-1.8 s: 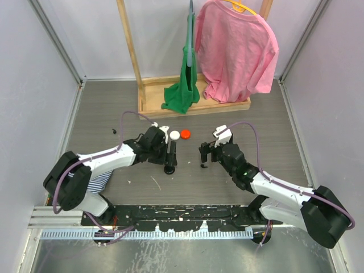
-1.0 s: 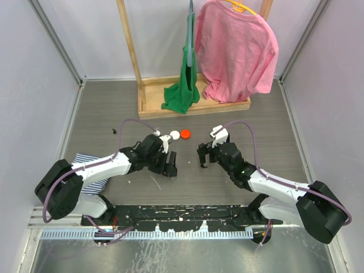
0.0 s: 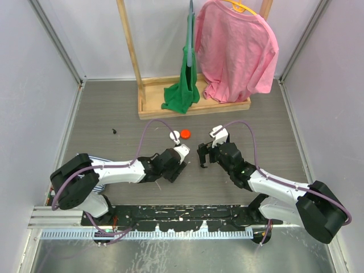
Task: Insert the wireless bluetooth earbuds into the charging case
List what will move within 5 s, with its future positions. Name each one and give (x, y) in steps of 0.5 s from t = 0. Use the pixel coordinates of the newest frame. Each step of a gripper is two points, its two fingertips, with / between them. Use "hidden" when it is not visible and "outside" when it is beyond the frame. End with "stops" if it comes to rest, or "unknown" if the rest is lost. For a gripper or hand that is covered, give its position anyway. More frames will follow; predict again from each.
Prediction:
black round charging case: hidden hidden (175, 159) (177, 154) (178, 151) (179, 151) (180, 152) (180, 155) (179, 157) stops
robot's left gripper: (167, 166)/(176, 174) (164, 165)/(172, 171) (168, 156)/(176, 163) (175, 149)/(182, 158) (177, 145)/(184, 155) (177, 145)/(185, 157) (174, 144)/(183, 159) (175, 148)/(180, 160) (179, 153)/(181, 162) (179, 154)/(180, 163) (180, 158)/(181, 163)
robot's right gripper: (198, 150)/(215, 143) (197, 151)/(213, 144) (190, 146)/(205, 138) (182, 147)/(194, 139) (179, 154)/(184, 149) (180, 152)/(183, 150) (184, 151)/(187, 148) (184, 157)/(185, 153) (183, 160)/(183, 155) stops

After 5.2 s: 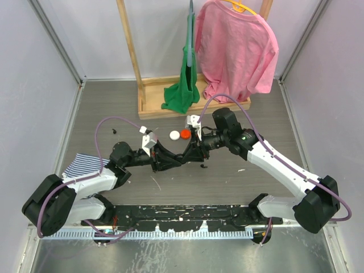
black round charging case: (180, 158) (180, 158) (180, 156) (180, 153) (174, 146) (166, 140) (162, 138) stops
robot's left gripper: (180, 159)/(181, 162) (180, 158)/(180, 162) (180, 160)/(180, 164) (180, 158)/(180, 162) (174, 148)/(176, 151) (163, 142)/(166, 144) stops
robot's right gripper: (182, 160)/(183, 156) (182, 160)/(182, 151) (183, 154)/(185, 144) (183, 149)/(188, 138) (194, 149)/(203, 142) (197, 164)/(206, 158) (197, 164)/(202, 160) (200, 166)/(204, 163) (201, 167)/(203, 165) (198, 165)/(200, 163) (187, 155)/(189, 154)

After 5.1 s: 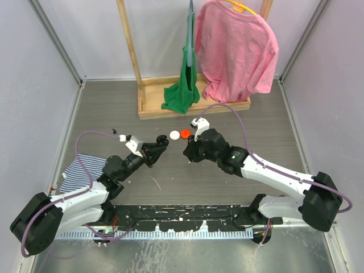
black round charging case: (162, 140) (165, 144) (167, 147) (167, 148) (167, 149) (166, 149) (166, 148) (169, 151) (172, 156) (175, 160) (175, 161)
robot's left gripper: (162, 144)/(165, 146) (165, 147)/(167, 150) (168, 150)/(170, 153) (168, 151)/(170, 154) (168, 151)/(170, 154) (167, 151)/(169, 155) (166, 151)/(168, 154) (168, 153)/(170, 157) (173, 158)/(174, 162) (175, 162)/(175, 166) (175, 162)/(176, 166)
robot's right gripper: (185, 153)/(187, 152) (176, 144)/(178, 142) (170, 144)/(172, 143) (170, 147)/(171, 146) (170, 149)/(171, 148) (170, 149)/(172, 148) (172, 151)/(177, 148) (175, 159)/(183, 146) (180, 172)/(184, 156) (179, 169)/(181, 156) (177, 168)/(178, 158)

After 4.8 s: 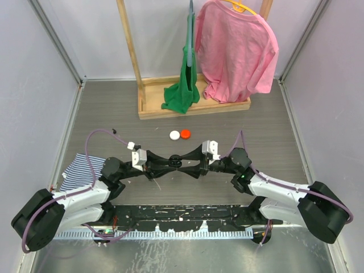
black round charging case: (175, 161) (175, 160) (176, 160) (177, 160) (179, 159) (179, 158) (178, 157) (178, 156) (180, 153) (183, 150) (187, 146)
robot's left gripper: (175, 162)/(176, 167) (175, 162)/(176, 166) (177, 163)/(177, 167) (176, 160)/(177, 166) (175, 159)/(176, 164) (176, 160)/(177, 164) (175, 158)/(176, 163) (174, 157)/(175, 161) (175, 157)/(176, 161) (168, 148)/(173, 159) (149, 134)/(165, 143)
robot's right gripper: (178, 168)/(179, 157) (177, 166)/(178, 161) (180, 166)/(180, 161) (180, 166)/(180, 160) (182, 164)/(182, 159) (181, 165)/(180, 157) (179, 165)/(179, 156) (178, 165)/(178, 157) (178, 163)/(178, 158) (182, 159)/(182, 153) (187, 153)/(189, 148)

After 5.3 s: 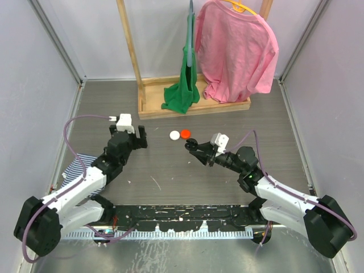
black round charging case: (191, 144) (193, 142) (193, 142) (194, 142) (194, 142) (195, 140) (198, 138) stops
robot's left gripper: (126, 133)/(145, 133) (107, 128)/(123, 121) (109, 131)/(118, 127) (111, 131)/(118, 127) (114, 132)/(117, 131) (131, 138)/(133, 138) (156, 156)/(159, 157) (158, 166)/(164, 169) (149, 165)/(157, 168) (147, 161)/(158, 163) (153, 165)/(163, 164)
robot's right gripper: (190, 150)/(193, 146) (192, 148)/(194, 144) (192, 147)/(195, 143) (192, 148)/(195, 143) (193, 148)/(196, 143) (194, 146)/(197, 142) (197, 144)/(200, 140) stops

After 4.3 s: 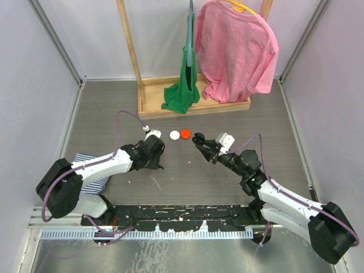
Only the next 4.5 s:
black earbud: (161, 167) (161, 167) (161, 167) (165, 166) (168, 168) stops
robot's left gripper: (145, 162)/(155, 164) (151, 164)/(162, 164) (156, 164)/(160, 164) (164, 162)/(166, 162) (165, 162)/(172, 165) (163, 162)/(172, 163) (163, 166)/(170, 167) (164, 166)/(170, 167) (166, 163)/(172, 165) (163, 166)/(169, 168)

